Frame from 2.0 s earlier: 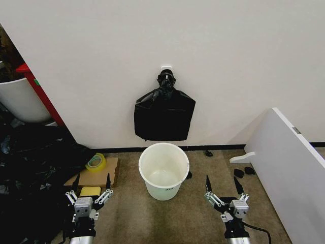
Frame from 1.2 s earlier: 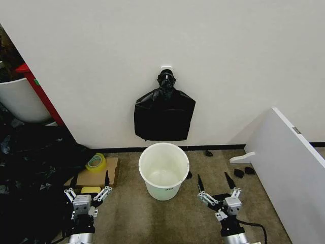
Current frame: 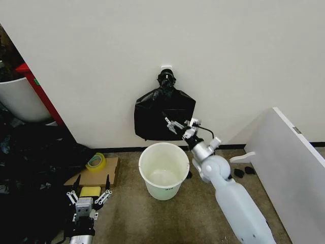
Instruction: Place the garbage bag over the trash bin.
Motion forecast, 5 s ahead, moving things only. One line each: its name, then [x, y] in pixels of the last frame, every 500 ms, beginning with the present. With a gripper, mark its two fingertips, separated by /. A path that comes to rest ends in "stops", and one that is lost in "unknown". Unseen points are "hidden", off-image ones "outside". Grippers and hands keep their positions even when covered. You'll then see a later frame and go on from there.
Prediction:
robot's right gripper: [175, 112]/[163, 112] [171, 97]/[162, 95] [163, 92]/[159, 91] [164, 94]/[164, 94] [161, 111]/[161, 111] [159, 146]/[159, 147] [170, 140]/[169, 140] [179, 100]/[171, 95] [172, 95]/[167, 92] [168, 94]/[168, 94] [169, 124]/[169, 124]

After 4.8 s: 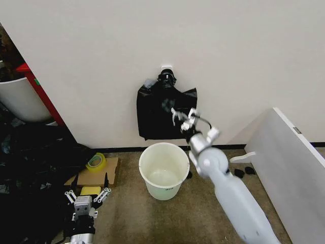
black garbage bag: [166, 110] [169, 117] [169, 120] [167, 123] stops
robot's left gripper: [79, 176]/[106, 175] [85, 175]/[111, 175] [86, 175]/[112, 175] [85, 174]/[111, 174] [86, 175]/[111, 174] [86, 175]/[112, 175] [86, 174]/[112, 173] [101, 153]/[126, 157] [132, 124]/[154, 135] [144, 123]/[162, 128] [151, 126]/[158, 128]
robot's right gripper: [170, 107]/[170, 107] [169, 149]/[169, 149] [165, 168]/[165, 168] [163, 172]/[163, 173] [160, 181]/[160, 181] [158, 187]/[158, 188] [157, 193]/[157, 193] [163, 179]/[162, 179] [162, 173]/[162, 173] [164, 172]/[164, 172] [167, 173]/[167, 173]

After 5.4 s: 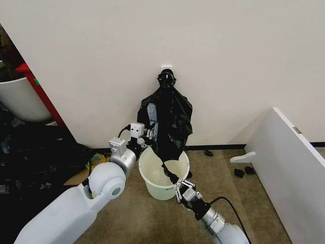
black garbage bag: [166, 124] [164, 121] [163, 122] [163, 122] [163, 123] [164, 127] [166, 133] [168, 138] [164, 150] [164, 157] [166, 157]
robot's left gripper: [153, 123]/[153, 123] [150, 117]/[150, 117] [146, 125]/[147, 125] [144, 126]/[144, 126] [148, 130]/[148, 130] [145, 130]/[145, 130] [144, 135]/[144, 135] [151, 143]/[152, 143] [149, 148]/[149, 148] [161, 149]/[161, 149] [151, 147]/[151, 147]
robot's right gripper: [168, 172]/[167, 172] [188, 159]/[179, 163] [190, 131]/[171, 140] [172, 123]/[155, 133] [170, 125]/[162, 131] [168, 124]/[168, 124] [175, 122]/[175, 122] [178, 131]/[178, 131] [174, 140]/[174, 140] [184, 136]/[184, 136] [182, 146]/[182, 146]

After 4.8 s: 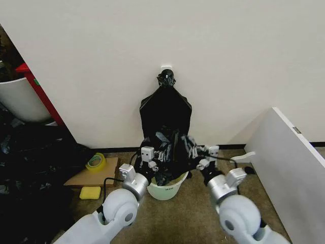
black garbage bag: [167, 156] [166, 160] [165, 162] [162, 168] [162, 173] stops
robot's left gripper: [164, 145]/[164, 145] [149, 154]/[149, 154] [139, 163]/[139, 163] [133, 172]/[133, 172] [132, 174]/[132, 174] [131, 173]/[131, 173] [127, 172]/[134, 173] [122, 172]/[138, 176] [112, 171]/[129, 175] [113, 170]/[131, 174] [120, 167]/[135, 173]
robot's right gripper: [185, 141]/[185, 141] [186, 153]/[185, 153] [193, 168]/[193, 168] [191, 177]/[191, 177] [193, 182]/[193, 182] [194, 182]/[194, 182] [195, 181]/[188, 182] [203, 183]/[185, 186] [214, 180]/[195, 181] [208, 180]/[189, 183] [206, 179]/[188, 183]

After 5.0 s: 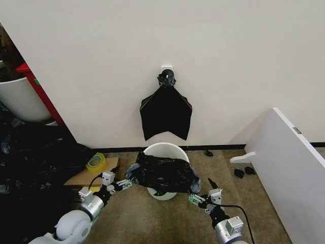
black garbage bag: [163, 175] [163, 175] [163, 175] [163, 175] [163, 175] [162, 176] [162, 178] [167, 175] [173, 171] [168, 173] [160, 178]
white trash bin: [164, 171] [164, 171] [164, 171] [164, 171] [164, 171] [163, 171] [163, 171] [171, 169] [179, 168] [177, 170] [169, 174]
robot's left gripper: [120, 167]/[135, 173] [116, 162]/[132, 170] [100, 173]/[121, 177] [92, 187]/[116, 189] [104, 189]/[127, 191] [107, 186]/[129, 188] [106, 186]/[129, 189] [107, 182]/[129, 184] [108, 179]/[130, 181] [112, 175]/[133, 178] [103, 175]/[125, 175]
robot's right gripper: [206, 179]/[188, 183] [209, 178]/[190, 183] [202, 157]/[188, 170] [182, 137]/[172, 147] [177, 141]/[169, 150] [171, 147]/[167, 151] [168, 149]/[168, 150] [179, 148]/[179, 148] [192, 148]/[192, 148] [198, 158]/[198, 158] [190, 165]/[190, 165]

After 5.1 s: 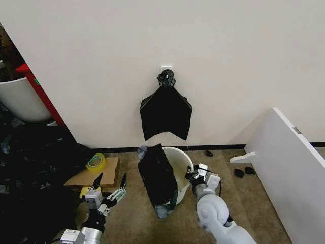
white trash bin: [167, 175] [165, 176] [166, 176] [166, 176] [166, 176] [166, 176] [166, 176] [165, 176] [164, 176] [162, 176] [155, 173]
robot's left gripper: [103, 175]/[124, 175] [105, 175]/[126, 175] [108, 175]/[130, 175] [119, 182]/[140, 183] [127, 183]/[147, 185] [128, 181]/[147, 181] [132, 177]/[150, 176] [136, 179]/[151, 177] [144, 181]/[149, 180] [139, 174]/[140, 174] [132, 176]/[133, 176]
robot's right gripper: [189, 166]/[188, 166] [189, 168]/[185, 167] [206, 163]/[193, 159] [177, 165]/[159, 172] [170, 163]/[158, 168] [168, 163]/[167, 164] [173, 162]/[173, 162] [173, 164]/[173, 164] [174, 164]/[174, 164] [175, 164]/[175, 164] [183, 159]/[183, 159]

